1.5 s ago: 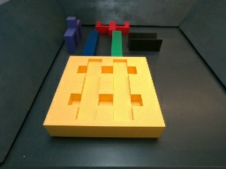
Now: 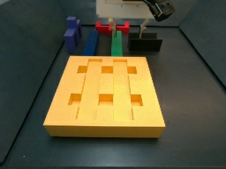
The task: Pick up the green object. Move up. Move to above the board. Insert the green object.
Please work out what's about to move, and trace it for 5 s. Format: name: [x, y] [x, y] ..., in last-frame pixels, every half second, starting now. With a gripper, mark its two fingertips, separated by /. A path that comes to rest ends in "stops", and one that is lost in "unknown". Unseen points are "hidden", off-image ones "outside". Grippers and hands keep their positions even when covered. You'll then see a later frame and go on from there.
green rectangular bar: [117, 45] [117, 45] [117, 45] [117, 45] [120, 44] [119, 43] [117, 42] [117, 40] [118, 32] hidden hidden
white robot gripper: [115, 37]/[140, 38] [111, 41]/[136, 43] [109, 46]/[132, 47] [109, 47]/[130, 49] [113, 46]/[128, 47] [113, 44]/[125, 45] [112, 42]/[124, 43] [111, 41]/[123, 42] [111, 32]/[125, 33] outside outside

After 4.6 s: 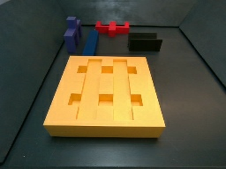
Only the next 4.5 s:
green rectangular bar: hidden hidden hidden [109, 3] [108, 37] [97, 61] [95, 79] [93, 84] [92, 85] [88, 85]
white robot gripper: outside outside outside outside [96, 35]/[122, 37] [86, 61]/[109, 63] [86, 77]/[106, 79] [85, 81]/[105, 82] [83, 82]/[103, 84] [79, 82]/[99, 84]

